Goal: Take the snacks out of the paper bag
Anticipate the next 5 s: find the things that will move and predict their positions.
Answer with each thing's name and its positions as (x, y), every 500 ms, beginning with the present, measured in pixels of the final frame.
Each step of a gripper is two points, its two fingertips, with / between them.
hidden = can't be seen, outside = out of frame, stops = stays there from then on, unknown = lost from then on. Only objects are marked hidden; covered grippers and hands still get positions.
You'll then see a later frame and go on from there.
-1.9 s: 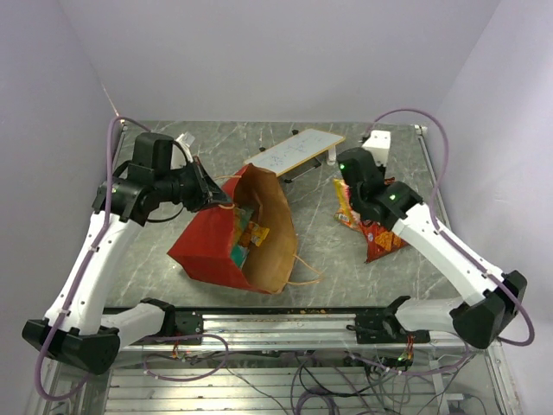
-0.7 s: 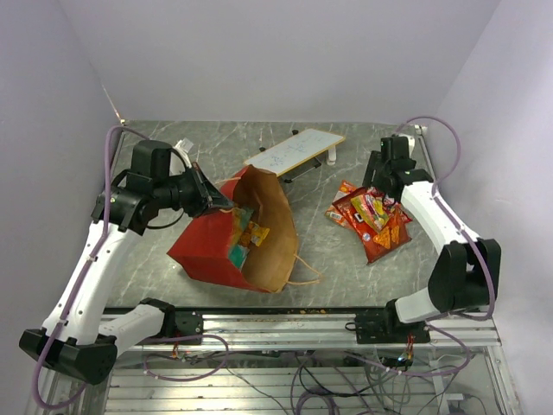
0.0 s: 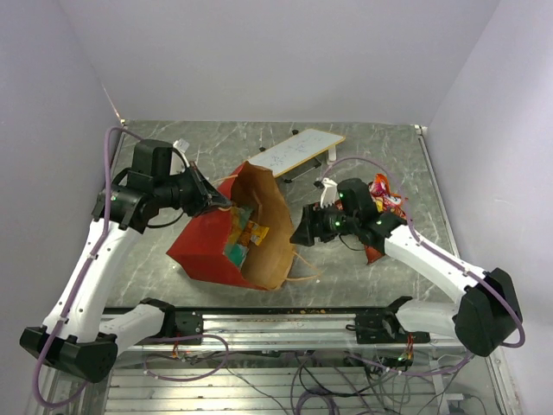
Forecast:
red paper bag: (237, 229) (230, 237) (228, 243) (228, 242) (226, 238) (226, 241) (225, 245) (222, 244) (221, 235) stops
gold chip bag: (235, 223) (233, 229) (231, 234) (228, 234) (227, 232) (228, 233) (229, 232) (227, 228) (225, 216) (225, 209) (228, 216)
teal snack pouch: (232, 253) (226, 261) (223, 266) (222, 266) (222, 264) (222, 265) hidden hidden (213, 240) (213, 243) (212, 249)
large orange Kettle chip bag: (232, 238) (231, 245) (230, 250) (229, 249) (228, 248) (227, 247) hidden hidden hidden hidden hidden
small yellow candy packet: (257, 233) (255, 243) (255, 250) (254, 249) (253, 248) hidden hidden hidden hidden hidden hidden
robot's left gripper: (230, 202)/(230, 202) (232, 196)/(232, 196) (229, 194)/(229, 194) (224, 193)/(224, 193) (226, 189)/(226, 189) (226, 180)/(226, 180) (225, 182)/(225, 182) (225, 182)/(225, 182) (220, 185)/(220, 185) (216, 186)/(216, 186) (215, 186)/(215, 186)
robot's right gripper: (291, 239)/(306, 234) (278, 254)/(279, 254) (269, 273)/(275, 270) (278, 254)/(288, 237) (277, 243)/(284, 212) (249, 248)/(247, 220) (234, 267)/(227, 242) (216, 266)/(209, 241) (212, 237)/(213, 233) (218, 222)/(218, 221) (234, 238)/(234, 236)

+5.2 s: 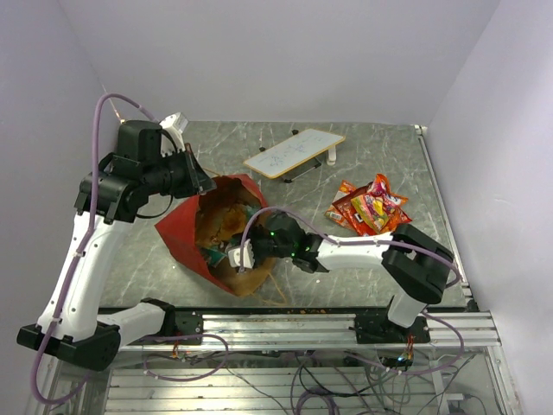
gold chip bag: (230, 221) (233, 221) (234, 226) (251, 213) (304, 172) (352, 154) (341, 175) (345, 195) (331, 189) stops
robot's left gripper: (216, 185)/(216, 185) (218, 182)/(218, 182) (218, 180)/(218, 180) (215, 175)/(215, 175) (213, 175)/(213, 175) (217, 173)/(217, 173) (218, 176)/(218, 176) (225, 184)/(225, 184) (224, 198)/(224, 198) (222, 202)/(222, 202) (216, 193)/(216, 193)
robot's right gripper: (234, 246)/(232, 238) (232, 252)/(226, 232) (236, 231)/(235, 229) (264, 211)/(264, 209) (346, 135)/(348, 135) (370, 148)/(372, 148) (355, 171)/(356, 172) (370, 191)/(375, 195) (358, 167)/(375, 173) (256, 239)/(264, 222) (210, 251)/(222, 231)

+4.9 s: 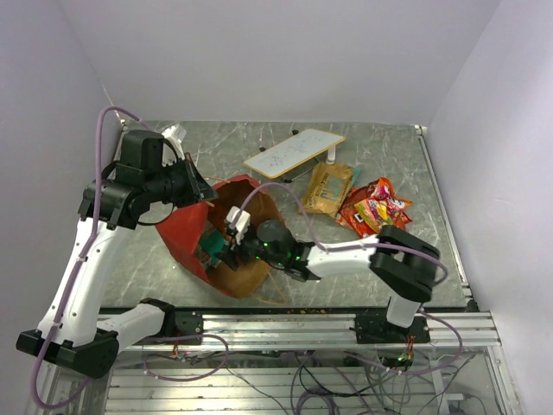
teal snack pouch: (211, 247) (212, 249) (210, 246) (212, 238) (226, 231) (275, 197) (317, 180) (335, 184) (338, 189) stops
robot's right gripper: (214, 254)/(225, 234) (195, 243)/(212, 222) (204, 240)/(210, 233) (218, 233)/(219, 232) (237, 228)/(238, 226) (286, 202)/(287, 200) (354, 160)/(356, 160) (344, 186)/(346, 187) (333, 182)/(354, 188) (259, 225)/(276, 209) (221, 250)/(240, 229)

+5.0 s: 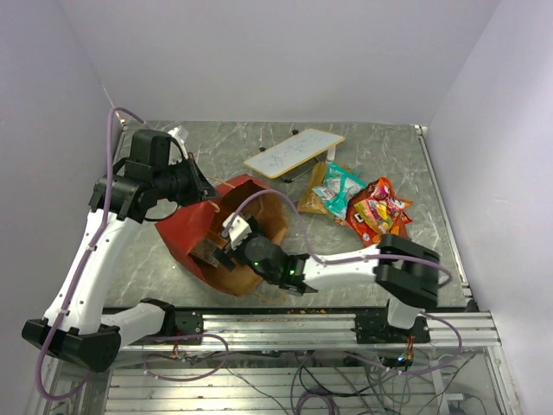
large orange Kettle chip bag: (219, 235) (219, 235) (219, 235) (221, 237) (242, 234) (278, 198) (348, 163) (356, 175) (358, 196) (357, 203) (357, 201)
robot's left gripper: (218, 194)/(218, 194) (216, 191)/(216, 191) (214, 191)/(214, 191) (215, 194)/(215, 194) (218, 189)/(218, 189) (216, 185)/(216, 185) (219, 183)/(219, 183) (218, 183)/(218, 183) (231, 191)/(231, 191) (226, 218)/(226, 218) (219, 217)/(219, 217)
robot's right gripper: (218, 247)/(239, 226) (207, 231)/(231, 211) (220, 225)/(224, 221) (224, 221)/(225, 221) (246, 219)/(247, 218) (292, 178)/(293, 178) (368, 141)/(370, 141) (373, 151)/(375, 151) (382, 165)/(384, 165) (380, 170)/(393, 174) (336, 154)/(357, 151)

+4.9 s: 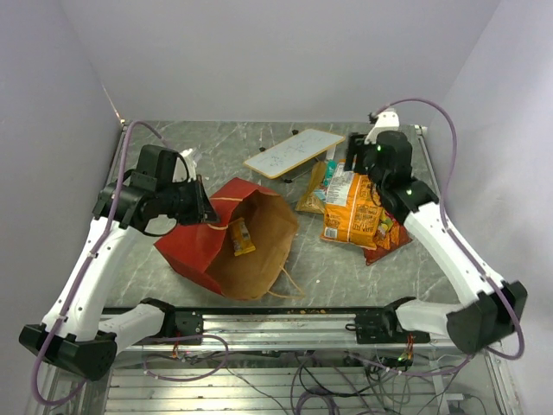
red paper bag: (230, 239) (229, 241) (228, 241) (230, 240) (226, 239) (192, 248) (193, 229) (227, 208) (239, 201) stops
small yellow candy packet: (241, 237) (241, 237) (241, 237) hidden hidden (225, 226) (276, 164) (336, 135) hidden hidden (359, 181)
robot's left gripper: (219, 219)/(219, 219) (220, 206)/(220, 206) (221, 204)/(221, 204) (221, 204)/(221, 204) (202, 214)/(202, 214) (180, 239)/(180, 239) (200, 181)/(200, 181) (205, 187)/(205, 187) (200, 214)/(200, 214) (179, 203)/(206, 193) (160, 170)/(193, 161)
robot's right gripper: (345, 152)/(366, 151) (259, 245)/(274, 228) (234, 253)/(252, 234) (232, 246)/(250, 231) (240, 239)/(243, 237) (237, 241)/(239, 239) (268, 185)/(271, 184) (343, 144)/(346, 144) (351, 173)/(354, 173) (357, 186)/(363, 186) (347, 166)/(379, 166)

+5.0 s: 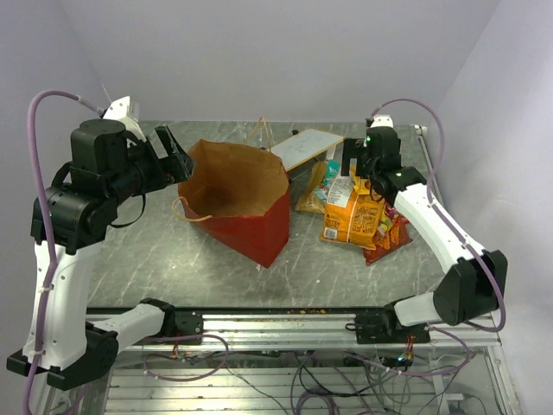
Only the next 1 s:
robot's left gripper: (160, 170)/(193, 161) (158, 161)/(190, 152) (113, 169)/(146, 164)
robot's right gripper: (347, 164)/(379, 165) (375, 154)/(411, 159) (429, 150)/(467, 159)

